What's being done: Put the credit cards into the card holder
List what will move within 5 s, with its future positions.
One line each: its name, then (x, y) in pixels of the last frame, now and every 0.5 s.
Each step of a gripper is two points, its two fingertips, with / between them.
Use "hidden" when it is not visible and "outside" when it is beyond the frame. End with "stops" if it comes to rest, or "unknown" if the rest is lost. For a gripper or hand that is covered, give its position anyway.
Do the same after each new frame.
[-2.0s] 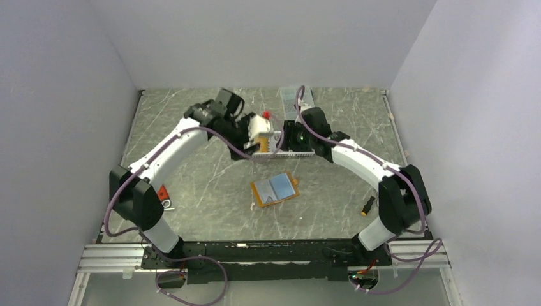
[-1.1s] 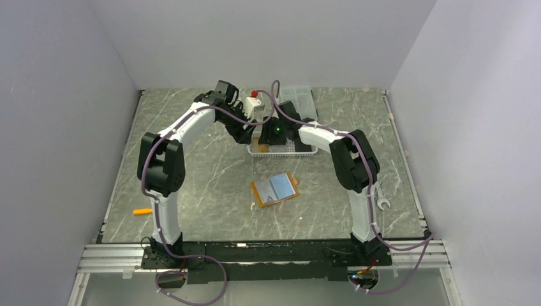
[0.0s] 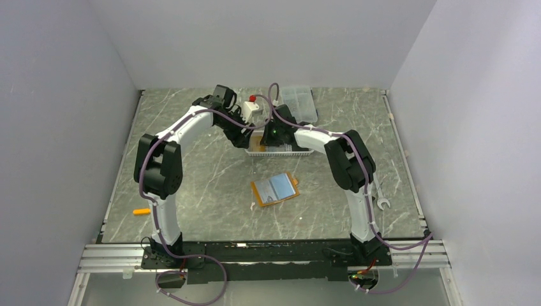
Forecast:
gold credit card: (259, 144) (258, 145) (258, 147) (260, 144) (262, 138) (261, 131) stops
robot's left gripper: (241, 137)/(249, 147) (240, 135)/(247, 145) (244, 129)/(253, 139) (242, 129)/(249, 135) (246, 143)/(255, 145) (254, 137)/(259, 136) (255, 133)/(255, 133) stops
robot's right gripper: (261, 144)/(263, 145) (262, 144)/(262, 144) (263, 144)/(263, 144) (266, 140)/(267, 141) (268, 133)/(268, 133) (266, 128)/(266, 128) (265, 128)/(265, 128) (260, 131)/(262, 133) stops

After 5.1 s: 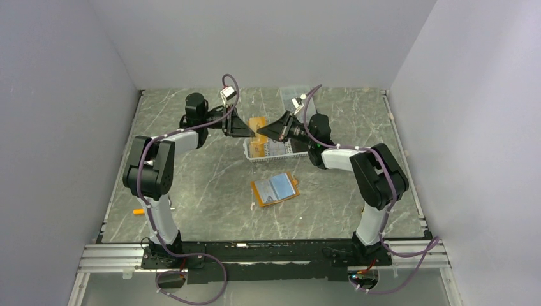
gold card with black stripe: hidden hidden (261, 131) (261, 133) (260, 139) (259, 144) stops
robot's left gripper: (255, 135)/(255, 134) (256, 135)/(255, 134) (256, 135)/(256, 135) (253, 137)/(253, 137) (245, 126)/(248, 128) (251, 123)/(252, 126) (251, 127)/(252, 128) (251, 128)/(251, 129) (251, 129)/(251, 129) (251, 124)/(251, 124) (252, 121)/(252, 121)

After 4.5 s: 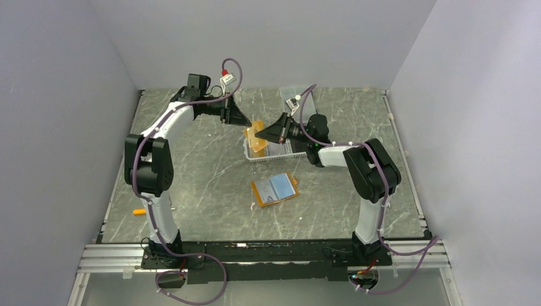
gold card with black stripe: (257, 140) (258, 143) (259, 145) stops
robot's right gripper: (255, 135)/(255, 136) (256, 139)/(256, 139) (258, 143)/(259, 144) (260, 146)/(260, 146) (262, 151)/(262, 151) (262, 145)/(263, 145) (258, 144)/(263, 147) (261, 142)/(268, 145) (272, 138)/(277, 141) (270, 129)/(272, 131) (260, 131)/(262, 132)

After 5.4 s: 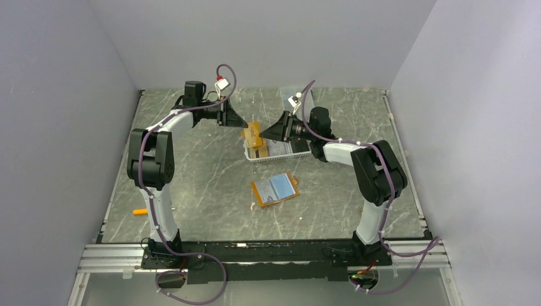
gold credit card: (253, 134) (253, 135) (254, 136) (257, 140) (268, 137) (283, 163) (288, 173) (291, 176) (295, 180) (296, 184) (296, 187)
robot's left gripper: (248, 125)/(248, 125) (249, 127)/(249, 127) (249, 127)/(249, 127) (250, 132)/(250, 132) (250, 138)/(251, 138) (245, 177)/(249, 177) (252, 198)/(258, 197) (255, 191)/(255, 191) (255, 181)/(257, 181) stops
robot's right gripper: (260, 135)/(262, 136) (259, 137)/(261, 138) (255, 137)/(256, 138) (257, 141)/(257, 141) (266, 140)/(266, 140) (285, 165)/(285, 165) (289, 173)/(289, 173) (292, 176)/(292, 176) (296, 180)/(296, 180) (298, 184)/(298, 184) (299, 184)/(299, 184)

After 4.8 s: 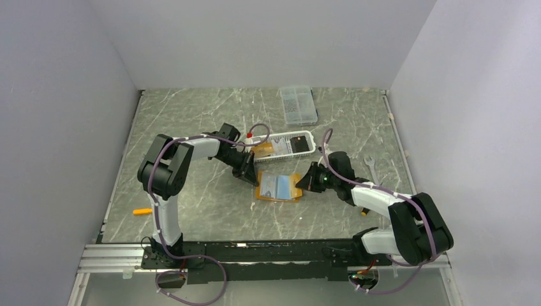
gold credit card: (296, 186) (297, 190) (298, 194) (298, 197) (298, 198) (298, 199) (298, 199) (298, 199) (297, 197) (295, 194) (290, 191)
robot's right gripper: (297, 185)/(297, 185) (298, 190)/(298, 190) (299, 194)/(299, 194) (300, 196)/(300, 196) (300, 197)/(300, 197) (300, 198)/(300, 198) (300, 198)/(300, 198) (299, 198)/(299, 198) (299, 196)/(299, 196) (297, 192)/(297, 192) (291, 189)/(291, 189)

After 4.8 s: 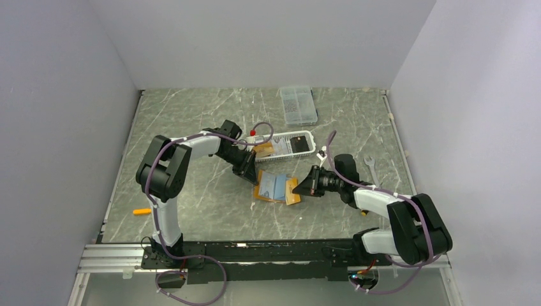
gold credit card: (292, 191) (286, 190) (279, 189) (280, 186) (281, 183) (281, 179) (280, 182) (279, 186) (277, 188) (274, 188) (273, 189)
robot's right gripper: (293, 190)/(293, 191) (283, 189)/(283, 189) (281, 188)/(281, 188) (283, 184)/(283, 184) (278, 182)/(279, 183) (283, 178)/(283, 178) (281, 182)/(281, 182) (280, 187)/(280, 187) (278, 188)/(278, 188) (275, 188)/(276, 188) (273, 188)/(279, 189)

